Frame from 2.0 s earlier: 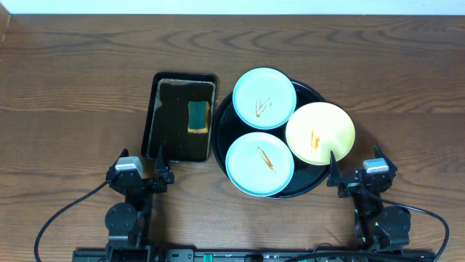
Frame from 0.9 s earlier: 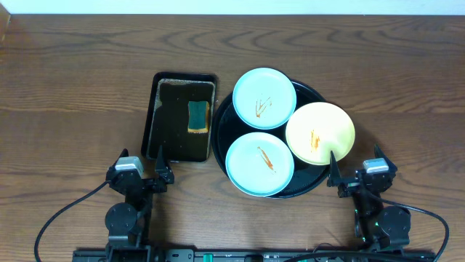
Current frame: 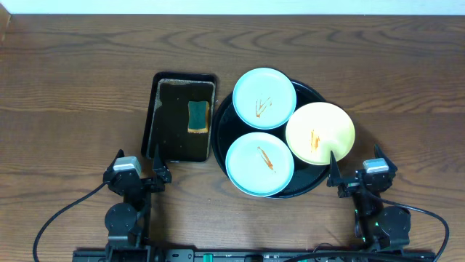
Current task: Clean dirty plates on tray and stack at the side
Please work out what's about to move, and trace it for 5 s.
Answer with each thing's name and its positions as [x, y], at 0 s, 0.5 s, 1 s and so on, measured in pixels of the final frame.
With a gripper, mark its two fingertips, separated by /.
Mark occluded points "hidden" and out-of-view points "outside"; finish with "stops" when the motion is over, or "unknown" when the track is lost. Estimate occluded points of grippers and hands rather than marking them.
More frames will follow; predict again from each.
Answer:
robot's left gripper: [124, 152]/[157, 147] [123, 155]/[156, 149] [124, 133]/[159, 128] [136, 141]/[170, 137] [139, 96]/[172, 91] [167, 94]/[195, 92] [178, 108]/[203, 106] [185, 116]/[206, 114] [190, 116]/[203, 115] [194, 116]/[200, 115] [195, 116]/[197, 116]
robot's right gripper: [332, 152]/[373, 147] [331, 153]/[371, 148] [334, 136]/[375, 133] [329, 125]/[368, 122] [332, 124]/[372, 122] stops

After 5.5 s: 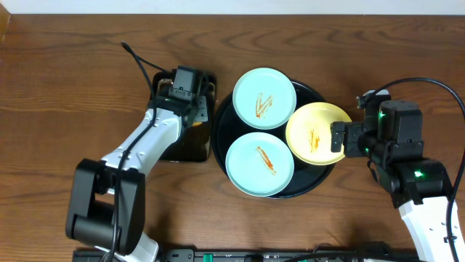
green and yellow sponge: [194, 110] [194, 115] hidden [177, 71] [177, 71] [177, 71] hidden hidden hidden [206, 118] [247, 121]
robot's left gripper: [190, 108]/[191, 108] [189, 113]/[191, 113] [179, 84]/[181, 84] [174, 72]/[175, 71] [173, 72]/[175, 72] [174, 72]/[175, 71] [179, 91]/[181, 91] [191, 99]/[193, 99] [191, 108]/[192, 108] [199, 115]/[200, 115] [243, 111]/[245, 111]
robot's right gripper: [332, 126]/[372, 124] [336, 126]/[377, 125] [338, 130]/[375, 130] [348, 128]/[371, 133] [340, 131]/[358, 135] [342, 133]/[355, 136] [348, 136]/[348, 136] [348, 137]/[348, 137] stops

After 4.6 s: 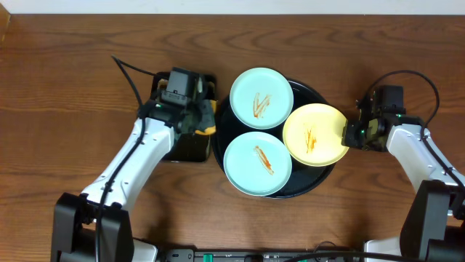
green and yellow sponge: [206, 118] [262, 122] [303, 131] [316, 145] [310, 140] [304, 138] [309, 149] [292, 129] [276, 112] [250, 110] [245, 112]
light blue plate: [257, 164] [253, 162] [250, 161] stops
robot's left gripper: [205, 117]/[207, 116] [261, 111]/[263, 111] [307, 128]/[309, 128] [317, 145]/[318, 145] [310, 140]/[311, 139] [298, 136]/[300, 136] [308, 152]/[309, 152] [290, 127]/[292, 127] [270, 111]/[272, 111] [243, 103]/[245, 103] [241, 111]/[242, 111]
robot's right gripper: [348, 138]/[348, 138] [343, 140]/[343, 140] [343, 140]/[343, 140] [343, 140]/[343, 140] [343, 141]/[343, 141] [343, 141]/[343, 141] [343, 142]/[343, 142] [343, 139]/[343, 139] [339, 137]/[347, 138] [341, 135]/[341, 135] [343, 131]/[343, 131]

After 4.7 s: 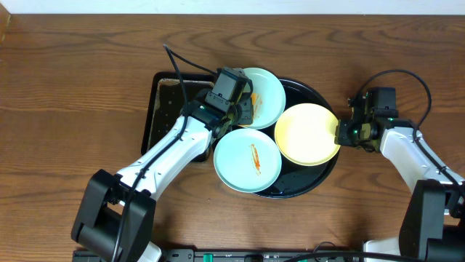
yellow plate: [308, 135] [318, 127] [342, 125] [357, 127] [361, 129] [361, 129] [361, 129] [361, 129] [361, 129] [357, 124] [348, 111]
robot's right gripper: [340, 133]/[340, 133] [353, 123]/[353, 123] [371, 106]/[371, 106] [359, 101]/[359, 101] [376, 114]/[396, 119] [376, 129]/[406, 147] [380, 146]/[392, 157] [382, 148]/[388, 154] [384, 152]/[384, 152] [385, 139]/[385, 139] [383, 116]/[383, 116]

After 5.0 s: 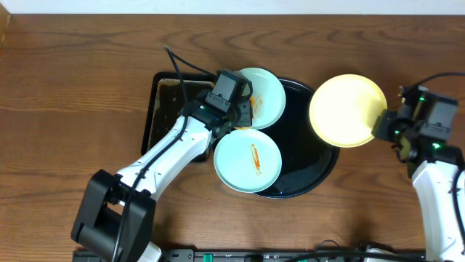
green and yellow sponge: [244, 113] [244, 113] [244, 113] [244, 113] [244, 113] [244, 113] [244, 113] [244, 113] [245, 123] [253, 144] [260, 156]
yellow plate: [348, 111] [330, 108] [320, 106] [321, 103] [334, 104] [366, 111] [390, 118] [397, 120] stops
robot's left gripper: [241, 111]/[242, 111] [241, 111]/[242, 111] [241, 111]/[242, 111] [241, 111]/[242, 111] [241, 111]/[242, 111] [241, 111]/[242, 111] [240, 111]/[242, 111] [240, 111]/[242, 111] [238, 122]/[240, 122] [249, 146]/[251, 146] [259, 155]/[261, 155]
robot's right gripper: [383, 116]/[383, 116] [357, 102]/[357, 102] [341, 93]/[341, 93] [344, 92]/[344, 92] [354, 98]/[354, 98] [400, 120]/[400, 120] [425, 138]/[425, 138] [407, 120]/[418, 133] [311, 134]/[328, 139] [280, 154]/[292, 156] [277, 163]/[283, 165]

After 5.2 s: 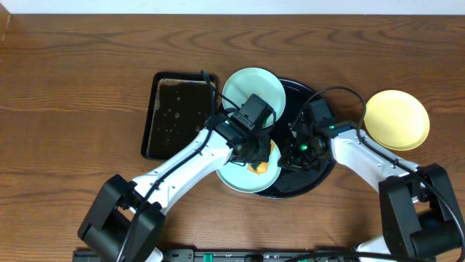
green and yellow sponge: [261, 157] [262, 164] [267, 170] [268, 164] [264, 143] [254, 143] [246, 125] [221, 124] [201, 119] [195, 119] [195, 119]
light blue plate: [248, 161] [250, 163] [251, 162] [252, 157] [251, 155] [251, 155] [254, 159] [254, 159] [250, 165] [263, 157] [301, 128]
robot's left gripper: [259, 155]/[261, 155] [262, 164]/[264, 164] [266, 168]/[268, 168] [266, 171]/[268, 171] [260, 140]/[261, 140] [248, 141]/[249, 141] [241, 124]/[243, 124] [213, 122]/[215, 121] [193, 117]/[194, 116] [188, 116]/[190, 115] [188, 116]/[190, 116]
robot's right gripper: [278, 164]/[282, 164] [280, 165]/[280, 165] [280, 164]/[280, 164] [282, 164]/[282, 164] [282, 164]/[282, 164] [282, 165]/[282, 165] [285, 166]/[285, 166] [279, 163]/[288, 165] [279, 167]/[279, 167] [293, 157]/[293, 157] [333, 121]/[333, 121]

